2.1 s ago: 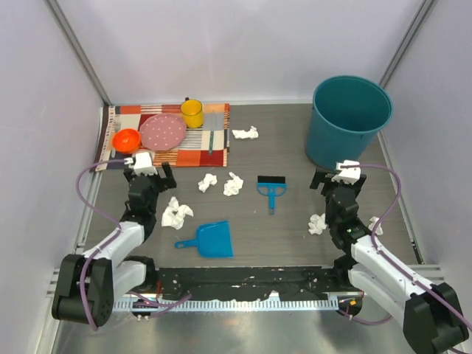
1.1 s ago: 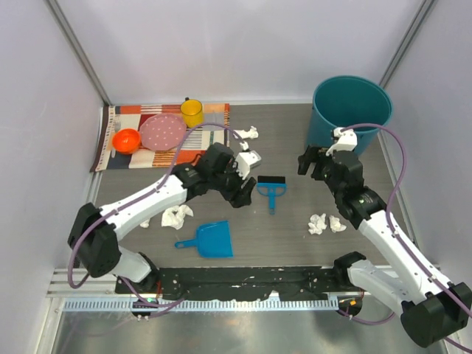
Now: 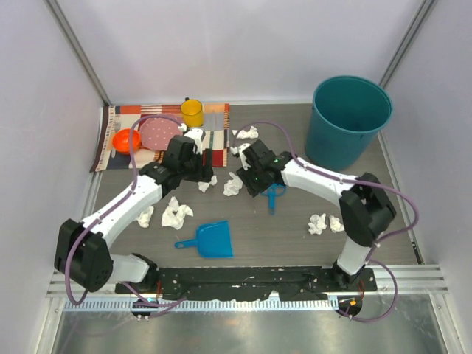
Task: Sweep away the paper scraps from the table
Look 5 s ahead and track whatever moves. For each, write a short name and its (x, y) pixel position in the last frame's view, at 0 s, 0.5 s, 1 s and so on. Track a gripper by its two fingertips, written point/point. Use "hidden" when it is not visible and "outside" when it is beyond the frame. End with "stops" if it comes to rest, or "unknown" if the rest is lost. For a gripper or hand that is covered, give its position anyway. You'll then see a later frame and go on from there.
blue hand brush: (271, 191) (272, 191) (274, 193) (266, 192) (250, 188) (239, 196) (228, 198) stops
robot's left gripper: (196, 170)/(213, 173) (195, 171)/(212, 173) (195, 171)/(212, 174) (207, 175)/(222, 179) (207, 168)/(217, 183) (218, 172)/(214, 199) (224, 184)/(219, 205) (221, 200)/(221, 202) stops
robot's right gripper: (251, 193)/(260, 186) (258, 198)/(265, 191) (262, 193)/(262, 193) (256, 183)/(256, 183) (240, 181)/(240, 181) (233, 193)/(233, 193) (222, 192)/(222, 192) (223, 184)/(230, 176) (244, 176)/(257, 161) (240, 189)/(243, 181) (241, 190)/(242, 187)

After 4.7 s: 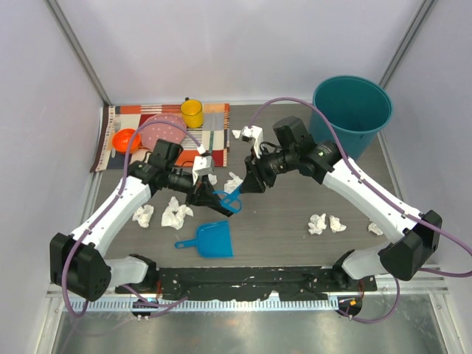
blue hand brush: (229, 201) (229, 201) (229, 201) (231, 186) (239, 179) (243, 176) (242, 176) (244, 173) (243, 162) (184, 192) (148, 219)
blue dustpan: (210, 240) (210, 240) (210, 240) (210, 240) (210, 240) (210, 240) (210, 240) (209, 224) (185, 172) (130, 140) (108, 127)
crumpled paper scrap: (142, 215) (142, 215) (142, 215) (142, 215) hidden hidden (142, 215) (142, 215) (142, 215) (142, 215) (154, 211)
robot's left gripper: (221, 202)/(221, 204) (221, 203)/(220, 204) (221, 202)/(220, 204) (214, 179)/(221, 200) (189, 212)/(191, 236) (187, 233)/(187, 256) (190, 237)/(190, 252) (190, 239)/(190, 240) (163, 188)/(164, 189) (101, 154)/(103, 155) (96, 159)/(98, 160)
robot's right gripper: (241, 191)/(244, 184) (240, 192)/(242, 187) (239, 191)/(239, 190) (241, 179)/(242, 178) (252, 171)/(254, 170) (250, 172)/(252, 171) (249, 172)/(250, 171) (251, 169)/(253, 168) (254, 159)/(255, 159) (162, 189)/(164, 189) (156, 211)/(158, 211)

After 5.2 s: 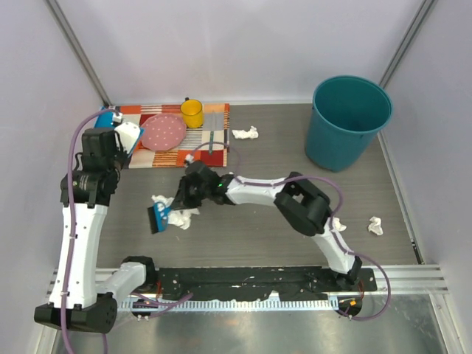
blue hand brush: (159, 216) (212, 205) (249, 166) (261, 202) (218, 214) (222, 207) (249, 180) (251, 191) (232, 206) (233, 200) (256, 173)
blue dustpan: (118, 133) (154, 167) (167, 217) (183, 226) (196, 222) (199, 222) (201, 219) (201, 219) (201, 219) (204, 217) (208, 212)
large crumpled paper scrap: (182, 215) (230, 212) (230, 212) (229, 213) (198, 227) (202, 226) (220, 218) (219, 218) (209, 222) (205, 223) (209, 219)
crumpled paper scrap: (164, 206) (215, 196) (218, 198) (217, 198) (199, 211) (206, 206) (219, 197) (218, 199) (210, 208) stops
robot's left gripper: (102, 162)/(104, 163) (134, 186)/(136, 187) (146, 222)/(147, 223) (162, 228)/(163, 229) (173, 226)/(173, 228) (178, 227)/(179, 228) (181, 226)/(182, 227) (179, 227)/(180, 229) (180, 232)/(181, 233) (186, 223)/(186, 224) (188, 222)/(189, 224)
robot's right gripper: (174, 207)/(176, 207) (218, 200)/(220, 201) (257, 163)/(259, 162) (262, 197)/(264, 196) (221, 205)/(223, 205) (229, 194)/(230, 194) (258, 173)/(260, 172) (259, 190)/(261, 190) (229, 204)/(231, 203) (236, 196)/(238, 196) (275, 143)/(277, 143)

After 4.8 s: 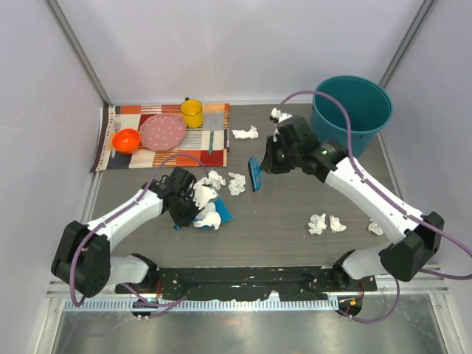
blue hand brush: (256, 173) hidden (342, 105) (329, 112) (299, 127) (270, 147) (285, 125) (302, 118) (323, 113) (340, 105) (334, 99)
blue dustpan: (207, 213) (210, 210) (211, 208) (213, 202) (214, 193) (213, 181) (221, 144) (245, 125) (272, 107) (283, 99) (258, 78)
teal waste bin: (347, 122) (347, 122) (347, 122) (341, 124) (319, 133) (292, 148) stops
large crumpled paper scrap: (208, 219) (210, 217) (211, 216) (212, 212) (213, 204) (214, 192) (222, 153) (246, 134) (273, 121) hidden hidden
crumpled paper scrap: (206, 209) (208, 208) (210, 207) (210, 204) (207, 201) (195, 203) stops
robot's left gripper: (188, 222)/(188, 224) (190, 221)/(190, 223) (192, 220)/(192, 221) (191, 218)/(192, 219) (193, 207)/(194, 209) (191, 198)/(192, 199) (198, 158)/(199, 159) (216, 126)/(218, 128) (244, 118)/(245, 120) (267, 109)/(267, 110) (259, 96)/(259, 98)
robot's right gripper: (262, 168)/(264, 168) (329, 84)/(331, 84) (350, 92)/(353, 92) (322, 114)/(324, 115) (304, 128)/(306, 128) (275, 147)/(277, 147) (292, 117)/(295, 117) (299, 121)/(302, 121) (327, 113)/(330, 113) (346, 106)/(349, 106) (345, 102)/(348, 102)

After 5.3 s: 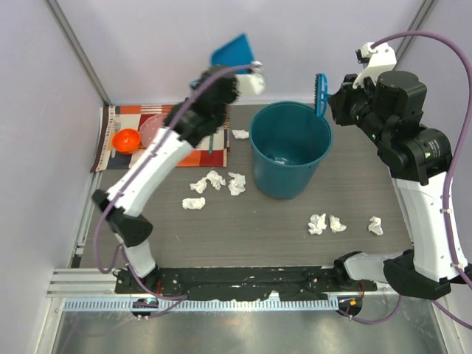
blue hand brush: (322, 95) (232, 119) (189, 164) hidden hidden (166, 178) (179, 204) (199, 196) (226, 183) (222, 201) (201, 205)
blue dustpan: (229, 58) (161, 145) (135, 187) (133, 201) (133, 204) (133, 204) (141, 208) (158, 217) (167, 216) (176, 215) (181, 211)
crumpled paper scrap: (194, 203) (194, 203) (194, 203) (194, 203) (196, 210) (197, 214) (200, 214) (203, 213) (203, 214) (200, 214) (184, 216)
small crumpled paper scrap: (215, 179) (215, 179) (215, 179) (216, 180) (218, 195) (219, 199) (219, 199) (219, 199) (219, 199) (211, 201) (188, 203)
robot's left gripper: (208, 79)/(209, 81) (137, 157)/(138, 158) (113, 207)/(115, 207) (113, 218)/(114, 219) (113, 219)/(115, 220) (114, 219)/(116, 219) (115, 218)/(116, 219) (134, 224)/(135, 226) (146, 223)/(147, 224) (156, 223)/(156, 224) (160, 220)/(161, 221)
robot's right gripper: (331, 99)/(334, 99) (234, 109)/(236, 108) (196, 168)/(198, 167) (198, 166)/(199, 164) (200, 192)/(200, 190) (179, 175)/(180, 173) (188, 207)/(189, 206) (197, 187)/(198, 186) (228, 174)/(230, 173) (220, 197)/(222, 196) (197, 202)/(199, 201)

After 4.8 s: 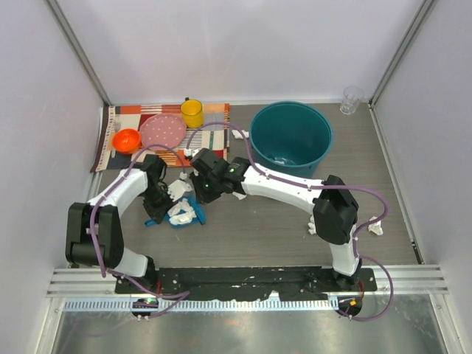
blue hand brush: (198, 209) (210, 198) (237, 188) (248, 211) (246, 233) (244, 234) (242, 234) (242, 234) (243, 234) hidden hidden
blue dustpan: (179, 213) (185, 207) (190, 193) (195, 150) (217, 118) (240, 107) (267, 89) (274, 91) (266, 90) (192, 114) (160, 160)
crumpled paper scrap: (183, 218) (188, 212) (193, 198) (197, 153) (218, 123) (241, 114) hidden (279, 150) (289, 162) stops
small crumpled paper scrap: (185, 206) (196, 198) (202, 183) (202, 137) (224, 108) (248, 100) hidden (283, 138) (296, 164) stops
robot's left gripper: (159, 220)/(160, 222) (166, 216)/(166, 218) (173, 208)/(173, 209) (177, 164)/(177, 165) (197, 132)/(198, 133) (217, 123)/(218, 125) (246, 109)/(246, 111) (251, 101)/(251, 103) (249, 91)/(249, 93) (164, 107)/(165, 108) (133, 183)/(135, 184)
robot's right gripper: (199, 202)/(201, 201) (211, 194)/(212, 193) (239, 182)/(241, 181) (252, 206)/(254, 205) (254, 227)/(255, 226) (252, 229)/(254, 228) (250, 229)/(251, 227) (251, 229)/(252, 228) (251, 228)/(253, 226) (232, 186)/(233, 185) (232, 168)/(233, 166)

